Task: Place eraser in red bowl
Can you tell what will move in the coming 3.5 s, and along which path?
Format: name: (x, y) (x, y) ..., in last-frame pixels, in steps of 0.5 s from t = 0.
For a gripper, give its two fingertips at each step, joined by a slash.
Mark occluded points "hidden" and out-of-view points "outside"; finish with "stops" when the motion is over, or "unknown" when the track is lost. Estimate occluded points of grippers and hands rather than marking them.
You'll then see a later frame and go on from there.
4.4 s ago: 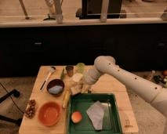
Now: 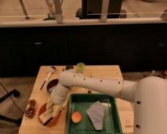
beige and black eraser: (47, 117) (45, 117) (45, 117) (45, 115) (45, 114) (45, 113) (45, 112) (50, 113)
robot's right gripper: (52, 116)/(45, 108) (48, 113)/(47, 111) (47, 112)/(46, 111) (47, 111)/(46, 110) (47, 110)/(46, 109) (49, 114)/(43, 104) (52, 116)/(41, 99) (52, 116)/(42, 99)

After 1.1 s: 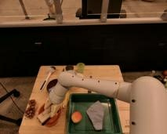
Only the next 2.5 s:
beige and black eraser: (45, 117) (45, 115) (45, 114) (44, 112) (46, 112) (51, 113)
robot's right gripper: (47, 112)/(46, 111) (47, 111)/(46, 110) (47, 110)/(45, 108) (50, 114)/(42, 103) (52, 116)/(41, 99) (52, 116)/(42, 99)

